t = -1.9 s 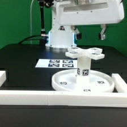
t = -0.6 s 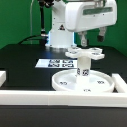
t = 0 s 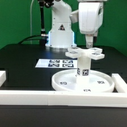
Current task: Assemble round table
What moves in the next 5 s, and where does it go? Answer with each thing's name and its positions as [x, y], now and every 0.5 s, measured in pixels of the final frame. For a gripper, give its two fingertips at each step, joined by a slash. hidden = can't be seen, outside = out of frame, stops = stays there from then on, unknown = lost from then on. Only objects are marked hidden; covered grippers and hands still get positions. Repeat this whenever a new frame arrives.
gripper: [91, 47]/[94, 42] [90, 49]/[89, 44] [87, 52]/[87, 47] [84, 56]/[84, 50] [84, 56]/[84, 52] [83, 56]/[84, 52] [79, 56]/[88, 52] [78, 55]/[90, 53] [76, 55]/[90, 54] [78, 54]/[91, 55] [80, 54]/[90, 55]

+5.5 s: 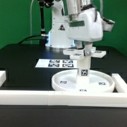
gripper: [82, 54]/[87, 55] [85, 54]/[84, 55] [88, 54]/[82, 56] [90, 43]/[86, 44] [86, 47]/[94, 47] [84, 47]/[102, 46] [81, 48]/[103, 46] [84, 47]/[103, 45] [84, 50]/[96, 46] [85, 53]/[92, 49] [82, 53]/[90, 49]

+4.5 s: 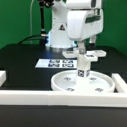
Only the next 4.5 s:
gripper: [85, 53]/[92, 49] [82, 53]/[90, 49] [77, 53]/[88, 49] [78, 53]/[92, 49] [77, 54]/[91, 51] [78, 54]/[88, 51] [78, 54]/[89, 52] [75, 53]/[89, 52] [78, 53]/[92, 52] [80, 53]/[91, 53]

